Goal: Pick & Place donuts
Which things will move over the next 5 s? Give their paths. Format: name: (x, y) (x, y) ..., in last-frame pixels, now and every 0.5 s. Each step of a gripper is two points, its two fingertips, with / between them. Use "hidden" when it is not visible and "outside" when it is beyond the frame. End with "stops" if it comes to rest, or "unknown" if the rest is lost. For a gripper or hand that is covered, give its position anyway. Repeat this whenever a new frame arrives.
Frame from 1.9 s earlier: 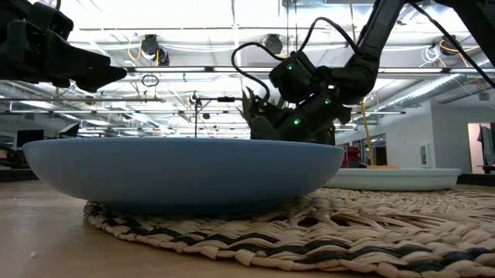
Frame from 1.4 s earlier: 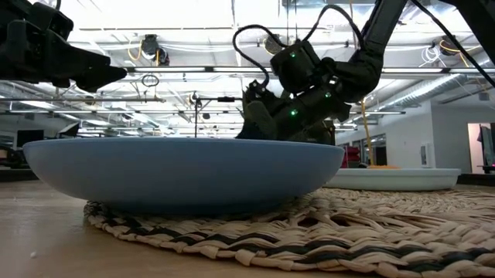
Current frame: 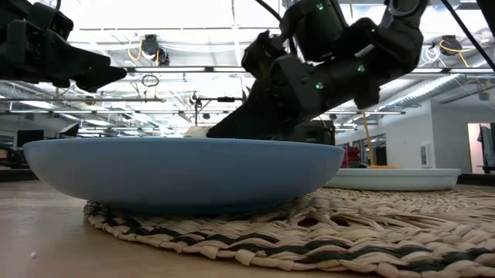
pale pink frosted donut: (207, 139) (210, 127) (229, 97) (278, 134) (290, 121) (324, 119) (348, 130) (357, 141) (358, 151) (357, 155) (355, 164)
robot's right gripper: (205, 137)/(206, 141) (211, 126)/(207, 132) (232, 97)/(223, 106) (286, 142)/(274, 146) (293, 114)/(284, 119) (330, 116)/(326, 118) (354, 130)/(354, 133) (355, 140)/(356, 144) (354, 151)/(355, 153) (352, 154)/(353, 157) (347, 163)/(349, 166)

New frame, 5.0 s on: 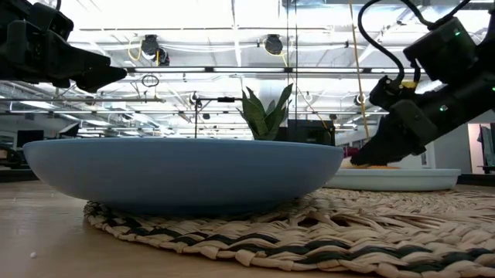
robot's left gripper: (129, 72)/(113, 63) (129, 72)/(113, 63) (129, 72)/(113, 63) (129, 72)/(113, 63) (129, 72)/(113, 63) (129, 72)/(113, 63) (129, 72)/(113, 63) (129, 72)/(114, 63) (130, 58)/(122, 39) (123, 97)/(130, 75) (116, 125)/(136, 112)
robot's right gripper: (347, 163)/(349, 166) (343, 160)/(346, 163) (339, 134)/(341, 140) (356, 121)/(353, 129) (371, 97)/(365, 105) (381, 73)/(372, 85) (386, 93)/(377, 100) stops

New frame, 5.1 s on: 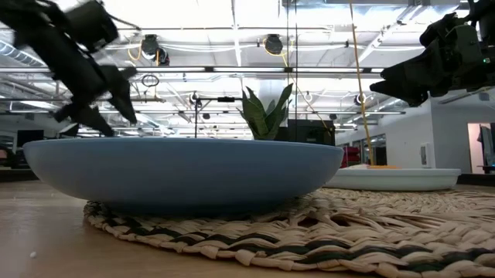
green frosted donut: hidden hidden hidden hidden hidden hidden (196, 81) hidden hidden (118, 0) (140, 73)
robot's left gripper: (118, 135)/(139, 124) (132, 167)/(154, 160) (132, 177)/(153, 172) (148, 171)/(156, 168) (151, 169)/(157, 167) (172, 158)/(177, 154) (205, 96)/(204, 86) (212, 29)/(207, 15) outside outside (155, 85)/(153, 74)

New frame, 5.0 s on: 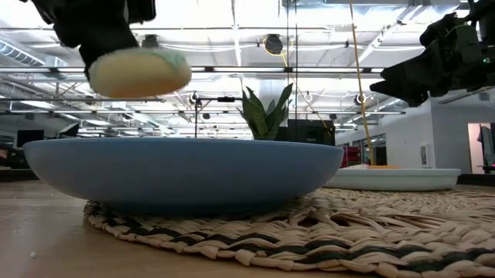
green frosted donut: (140, 73) (128, 106) (125, 130) (160, 122) (182, 114) (200, 112) (204, 130) (203, 131) hidden hidden hidden
blue plate: (183, 175) (185, 174) (186, 174) (186, 174) (186, 174) (186, 174) (183, 174) (170, 170) (163, 153) (156, 136) (161, 145)
robot's left gripper: (155, 85)/(153, 74) (123, 144)/(122, 135) (145, 138)/(147, 127) (173, 126)/(174, 117) (191, 122)/(192, 118) (202, 104)/(203, 98) (208, 128)/(209, 124) (205, 133)/(207, 125) (210, 113)/(210, 103) (123, 151)/(119, 139) (139, 155)/(140, 145)

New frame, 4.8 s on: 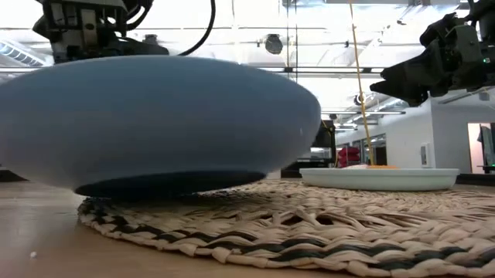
green frosted donut: hidden (154, 125) (144, 126) (150, 130) (145, 141) stops
blue plate: (152, 126) (176, 174) stops
robot's left gripper: (122, 160)/(121, 150) (169, 138)/(171, 127) (164, 139)/(162, 127) (169, 140)/(168, 127) (171, 137)/(162, 106) (172, 49)/(152, 2) outside outside outside outside outside

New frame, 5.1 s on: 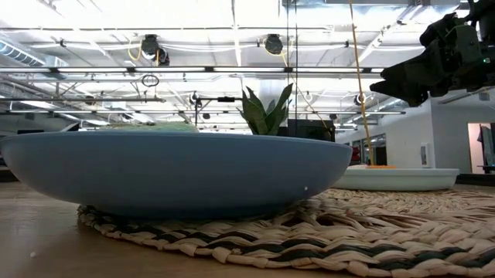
cream plate: hidden hidden hidden (15, 178) (29, 179) (32, 179) stops
robot's left gripper: outside outside outside outside (12, 191)/(12, 191) (58, 158)/(58, 158) (71, 65)/(71, 65) (101, 60)/(102, 60) (128, 80)/(128, 80) (138, 88)/(138, 88) (114, 58)/(114, 57)

